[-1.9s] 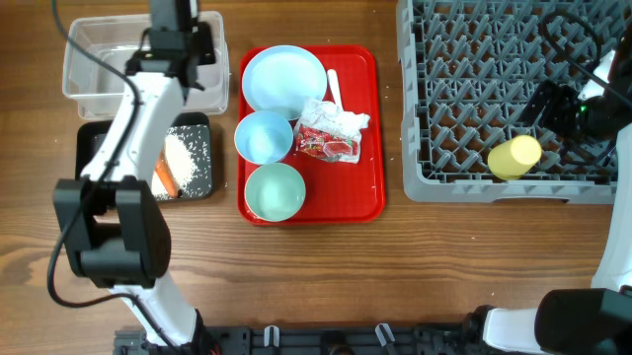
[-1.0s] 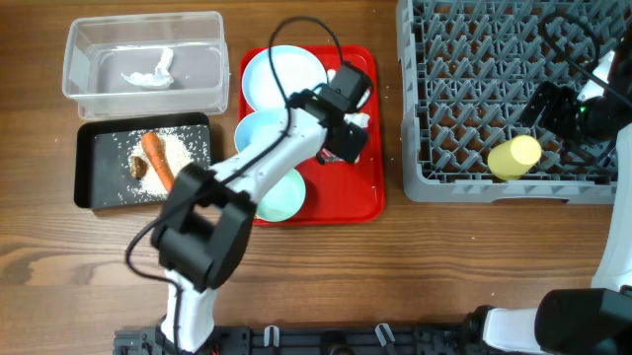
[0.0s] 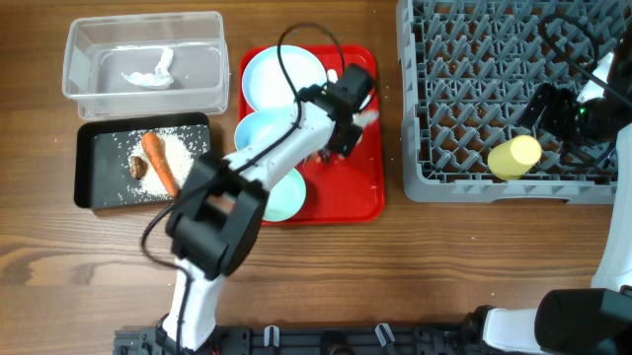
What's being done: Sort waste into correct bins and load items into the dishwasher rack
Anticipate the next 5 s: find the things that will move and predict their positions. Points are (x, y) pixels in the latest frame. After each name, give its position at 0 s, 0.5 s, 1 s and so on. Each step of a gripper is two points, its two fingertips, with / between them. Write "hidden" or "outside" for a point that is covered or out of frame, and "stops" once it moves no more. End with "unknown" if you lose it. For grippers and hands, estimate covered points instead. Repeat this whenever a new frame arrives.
red snack wrapper: (327, 144) (231, 88) (161, 83) stops
crumpled white napkin: (348, 118) (232, 74) (138, 57) stops
light blue bowl: (264, 137) (264, 137) (264, 137) (264, 137) (264, 137) (264, 137) (264, 137) (268, 137) hidden hidden (468, 18)
robot's left gripper: (335, 139)/(335, 139) (277, 45)/(277, 45) (141, 42)/(185, 34) (174, 44)/(225, 41) (257, 103)/(305, 112) (157, 103)/(206, 84) (126, 113)/(173, 87) stops
robot's right gripper: (522, 119)/(571, 147) (522, 119)/(571, 147) (519, 118)/(568, 146) (520, 116)/(568, 144) (481, 108)/(528, 128) (296, 101)/(339, 97) (277, 137)/(305, 136) (293, 137)/(294, 137) (337, 73)/(337, 73) outside outside

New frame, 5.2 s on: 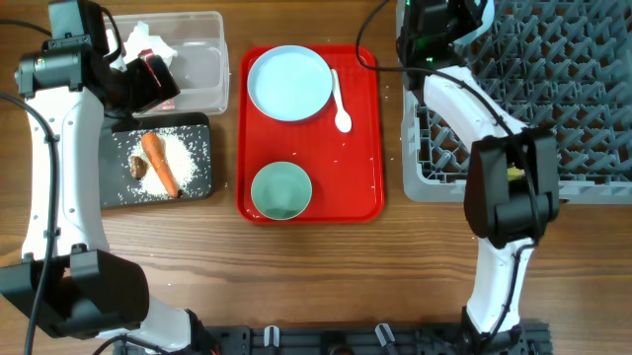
light blue bowl: (468, 18) (456, 22) (444, 36) (439, 44) (437, 43) stops
mint green bowl: (281, 190) (281, 190) (281, 190) (281, 190) (281, 190) (281, 190) (333, 148) (419, 77) (448, 73) (464, 83) (447, 105)
robot's right gripper: outside (478, 5)/(479, 4) (427, 33)/(454, 3) (381, 25)/(412, 3) (302, 103)/(344, 78) (300, 188)/(331, 189) (310, 190)/(311, 190) (455, 85)/(455, 85) (497, 83)/(497, 83) (486, 84)/(486, 84) (399, 127)/(441, 101)

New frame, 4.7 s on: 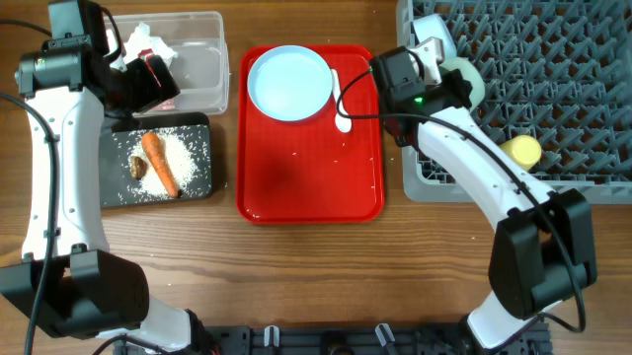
mint green bowl: (460, 84) (437, 119) stops
light blue plate: (289, 83) (289, 83) (289, 83) (285, 92) (292, 89) (344, 34) (491, 10) (512, 49) (501, 68) (497, 74) (497, 74)
robot's right gripper: (464, 88)/(467, 86) (384, 129)/(428, 106) (303, 78)/(329, 76) (313, 108)/(331, 114) (322, 108)/(322, 108) (351, 48)/(351, 48) (571, 10)/(572, 10) (553, 36)/(553, 36) (523, 39)/(541, 33) (446, 55)/(503, 44) (330, 86)/(363, 85)

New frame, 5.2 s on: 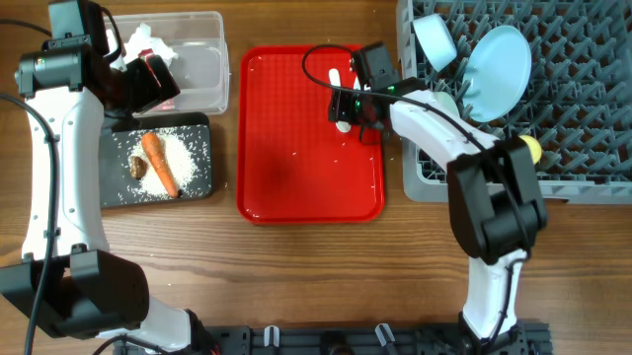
white plastic spoon: (340, 102) (335, 102) hidden hidden hidden hidden (472, 167) (470, 170) hidden hidden hidden
robot's right gripper: (330, 110)/(356, 115) (338, 121)/(342, 122) (339, 125)/(340, 125) (395, 119)/(396, 119) (479, 144)/(480, 144) (485, 149)/(486, 149) (473, 169)/(474, 169) (470, 175)/(471, 176) (456, 145)/(472, 171) (397, 144)/(442, 140) (405, 133)/(455, 123)

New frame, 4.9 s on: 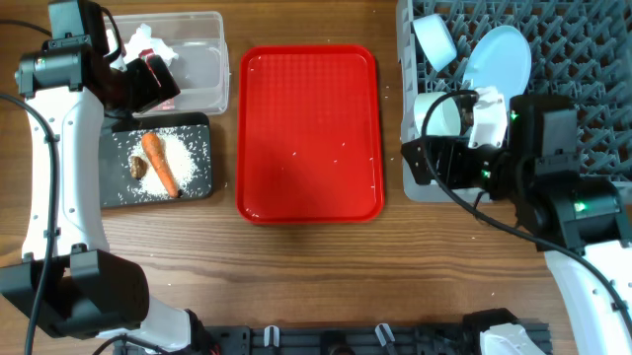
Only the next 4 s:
robot's left gripper: (126, 113)/(173, 88) (126, 114)/(173, 88) (126, 113)/(173, 88) (126, 114)/(173, 88) (128, 115)/(175, 89) (155, 140)/(205, 129) (164, 180)/(213, 178) (167, 189)/(215, 187) (167, 189)/(215, 187)
robot's right gripper: (404, 147)/(452, 143) (431, 148)/(487, 131) (440, 184)/(494, 173) (438, 187)/(490, 177) stops

